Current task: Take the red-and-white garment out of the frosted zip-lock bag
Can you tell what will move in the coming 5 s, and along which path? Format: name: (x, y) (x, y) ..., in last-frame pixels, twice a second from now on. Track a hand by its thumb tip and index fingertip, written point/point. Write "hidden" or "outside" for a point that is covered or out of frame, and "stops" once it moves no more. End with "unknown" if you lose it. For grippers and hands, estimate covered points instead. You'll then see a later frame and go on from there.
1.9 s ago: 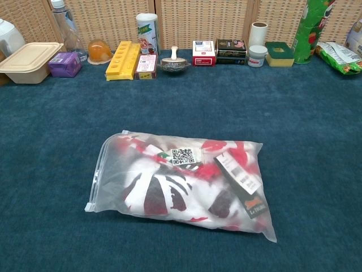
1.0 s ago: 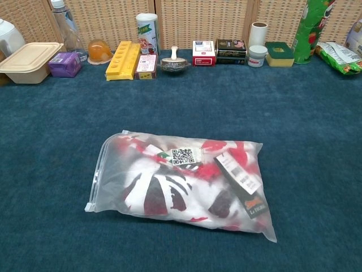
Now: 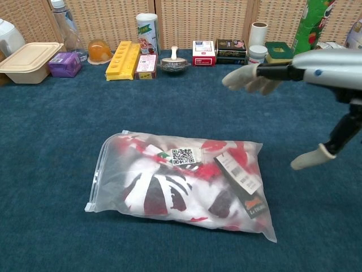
frosted zip-lock bag: (182, 181) (182, 181) (182, 181) (178, 160) (176, 149) (177, 151) (177, 155) (193, 142) (214, 120) (216, 113) (203, 118)
red-and-white patterned garment: (189, 181) (189, 181) (189, 181) (183, 158) (180, 146) (180, 148) (180, 152) (196, 141) (218, 119) (221, 113) (209, 118)
right robot hand: (292, 165)/(223, 83) (232, 197)/(166, 127) (206, 205)/(146, 139) (211, 162)/(159, 106) (212, 139)/(158, 92) (207, 145)/(148, 110) (201, 153)/(147, 127) (205, 145)/(168, 119) (223, 129)/(205, 93) (227, 125)/(217, 82) (216, 132)/(209, 87)

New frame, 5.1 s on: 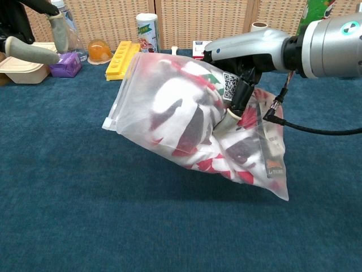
frosted zip-lock bag: (201, 120) (188, 120) (179, 117) (175, 114) (182, 104) (175, 100) (175, 94) (186, 106) (205, 129) (212, 135) (207, 138)
red-and-white patterned garment: (206, 120) (195, 120) (187, 117) (183, 114) (189, 104) (182, 100) (182, 95) (191, 107) (207, 129) (213, 134) (210, 138)
left robot hand: (58, 58)/(63, 52) (103, 62)/(105, 59) (120, 59)/(120, 54) (132, 55)/(135, 49) (129, 54)/(133, 46) (130, 56)/(139, 44) (121, 53)/(132, 39) (127, 70)/(129, 58) (135, 94)/(126, 85) (149, 108)/(141, 101) (153, 113)/(146, 104)
right robot hand: (214, 133)/(207, 88) (205, 134)/(200, 87) (199, 133)/(195, 84) (195, 131)/(193, 80) (200, 121)/(201, 71) (196, 117)/(200, 66) (198, 112)/(202, 61) (204, 121)/(201, 74) (217, 137)/(205, 98) (222, 142)/(209, 106) (217, 145)/(206, 108)

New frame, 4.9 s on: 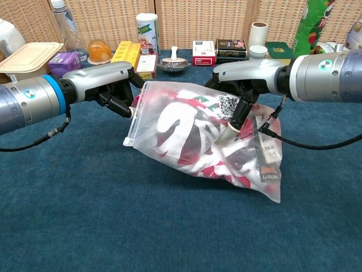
frosted zip-lock bag: (207, 137) (206, 142) (218, 144) (218, 145) (220, 146) (221, 147) (221, 147) (222, 148) stops
red-and-white patterned garment: (210, 137) (209, 142) (220, 143) (221, 144) (223, 146) (224, 147) (224, 147) stops
left robot hand: (152, 112)/(145, 103) (155, 115)/(149, 106) (156, 114)/(148, 108) (164, 120)/(157, 111) (169, 123)/(164, 113) (170, 122)/(166, 113) (170, 122)/(166, 112) (170, 124)/(165, 114) (168, 128)/(164, 117) (167, 129)/(164, 119) (166, 131)/(163, 120)
right robot hand: (217, 144)/(206, 107) (216, 149)/(204, 111) (227, 150)/(208, 114) (239, 139)/(207, 91) (263, 119)/(226, 74) (297, 122)/(257, 83) (325, 138)/(281, 103) (337, 161)/(288, 131) (322, 178)/(272, 151) (305, 187)/(257, 165) (290, 185)/(256, 172)

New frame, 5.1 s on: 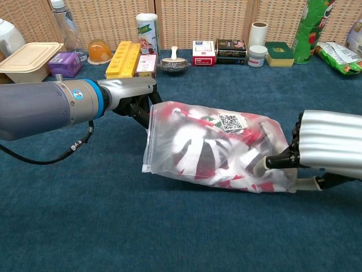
frosted zip-lock bag: (219, 150) (222, 150) (222, 151) (220, 143) (227, 138) (242, 127) (263, 119) (292, 119) (300, 119) (292, 96) (287, 118)
red-and-white patterned garment: (222, 149) (223, 149) (222, 150) (220, 143) (219, 137) (207, 120) (185, 99) (149, 105) (142, 109) (141, 115) (141, 115)
left robot hand: (166, 131)/(163, 120) (169, 131)/(165, 121) (169, 132)/(165, 122) (165, 124)/(160, 114) (161, 109)/(154, 101) (145, 81)/(136, 75) (126, 53)/(115, 46) (101, 50)/(94, 41) (97, 66)/(98, 51) (67, 67)/(78, 16) outside
right robot hand: (287, 184)/(256, 173) (295, 179)/(279, 174) (290, 180)/(278, 176) (291, 169)/(283, 167) (299, 164)/(294, 164) (316, 158)/(311, 159) (334, 151)/(328, 151) (361, 136)/(361, 133) (361, 133)/(361, 125) (361, 99)/(336, 76) outside

